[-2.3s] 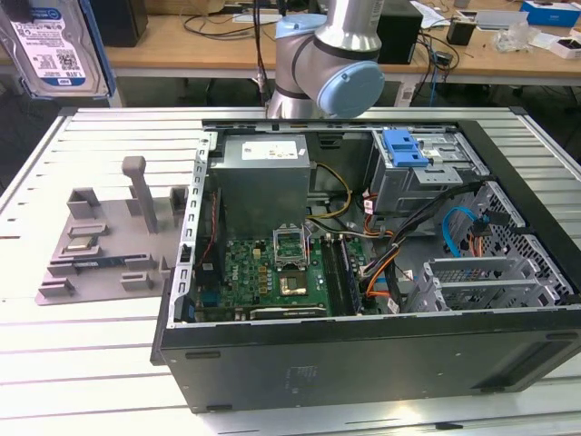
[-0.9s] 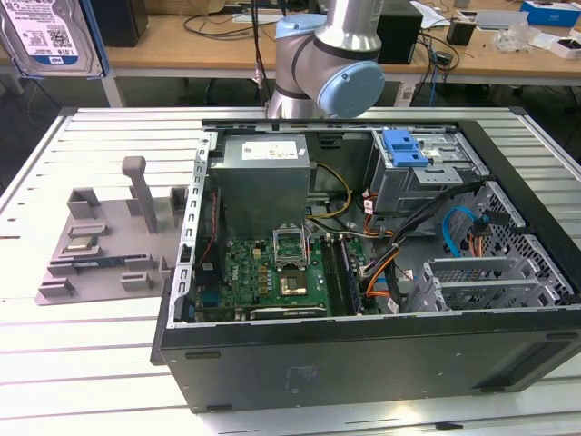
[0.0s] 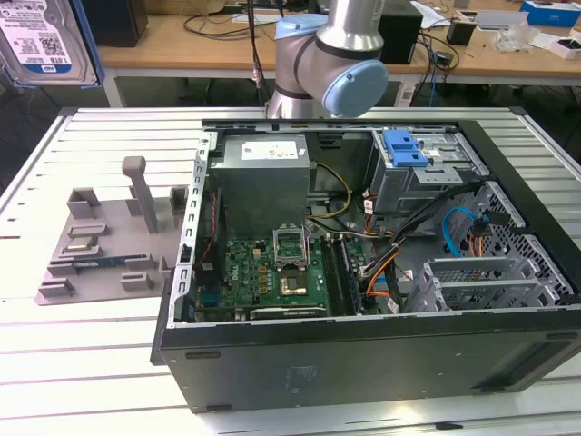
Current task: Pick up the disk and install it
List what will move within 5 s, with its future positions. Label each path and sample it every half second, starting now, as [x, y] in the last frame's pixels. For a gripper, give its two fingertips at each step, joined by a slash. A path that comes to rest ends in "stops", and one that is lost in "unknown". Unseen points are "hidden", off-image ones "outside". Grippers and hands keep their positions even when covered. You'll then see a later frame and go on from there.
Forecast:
hard disk in blue caddy: [37, 25] [32, 29] [28, 33] [26, 37] [24, 40] [21, 43] [19, 48] [18, 54] [16, 60] [15, 66] [14, 72]
gripper: outside/[3, 3] outside outside outside outside outside outside outside outside outside outside

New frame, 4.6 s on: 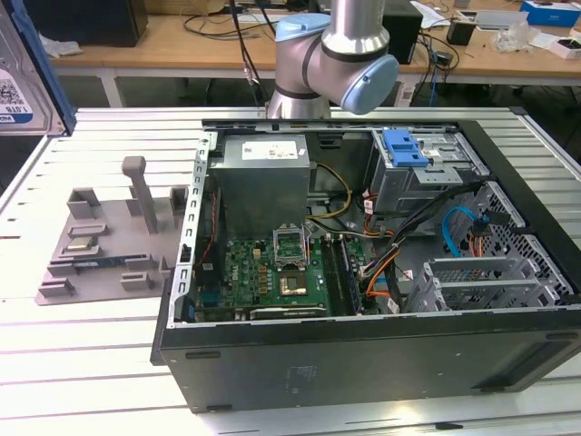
hard disk in blue caddy: [15, 67] [14, 74] [13, 80] [12, 87] [11, 93] [10, 101] [10, 110] [9, 118] [9, 127] [8, 136] [8, 152]

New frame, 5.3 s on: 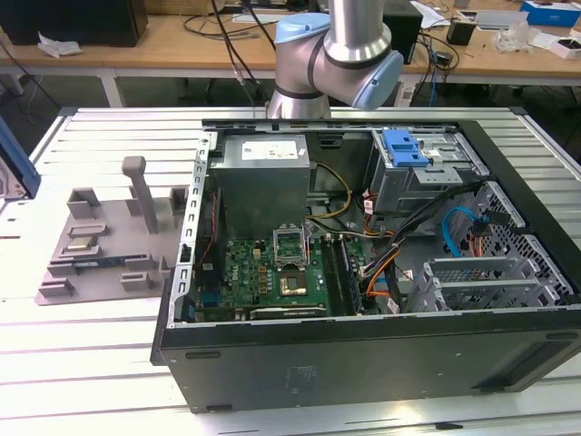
hard disk in blue caddy: [7, 161] [7, 173] [7, 182] [9, 165] [13, 146] [18, 130] [31, 128] [45, 126] [63, 125] [81, 125] [100, 124]
gripper: outside outside outside outside outside outside outside [8, 103]/outside [31, 102]/[19, 128] [57, 102]/[46, 128] [76, 102]/[67, 128]

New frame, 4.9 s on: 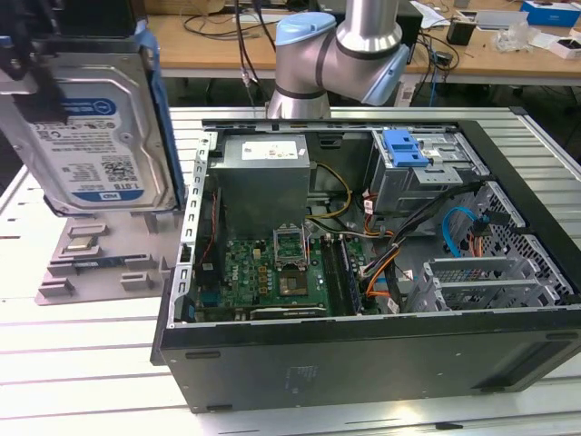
hard disk in blue caddy: [95, 124] [118, 124] [141, 124] [176, 124] [208, 124] [239, 124] [270, 124] [296, 123] [320, 123] [344, 123] [365, 123]
gripper: [72, 102]/[63, 128] [96, 102]/[88, 127] [126, 101]/[120, 127] [163, 101]/[159, 126] [195, 101]/[194, 126] [219, 101]/[219, 125] [257, 100]/[259, 125] [276, 100]/[280, 125] [305, 100]/[310, 124] [327, 100]/[334, 124] [350, 100]/[358, 124]

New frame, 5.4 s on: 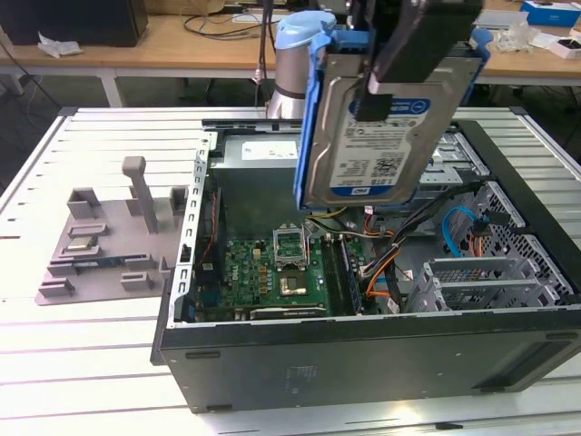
hard disk in blue caddy: [382, 123] [403, 122] [423, 122] [444, 122] [466, 122] [484, 122] [499, 122] [511, 125] [524, 129] [536, 133] [537, 140]
gripper: [366, 100]/[375, 124] [387, 100]/[398, 123] [406, 100]/[417, 123] [424, 100]/[437, 123] [445, 100]/[458, 123] [466, 100]/[481, 123] [483, 100]/[499, 123] [499, 100]/[515, 123] [518, 101]/[536, 123] [528, 109]/[547, 131] [530, 115]/[548, 137]

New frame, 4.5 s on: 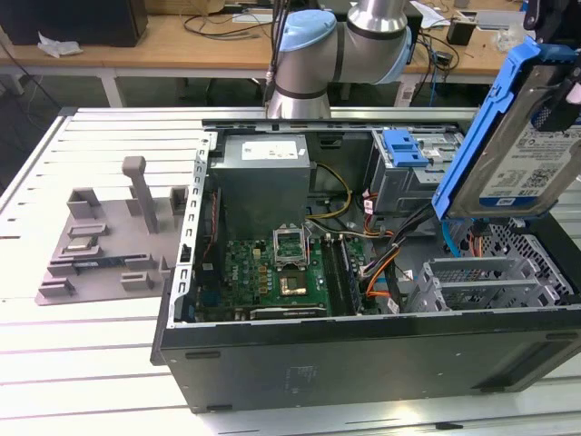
hard disk in blue caddy: [536, 133] [537, 140] [537, 148] [538, 156] [539, 163] [536, 176] [534, 188] [532, 196] [530, 200] stops
gripper: [528, 109]/[547, 131] [530, 115]/[548, 137] [533, 121]/[551, 143] [532, 130]/[550, 152] [531, 139]/[549, 161] [527, 150]/[545, 173] [525, 163]/[542, 186] [523, 173]/[539, 195] stops

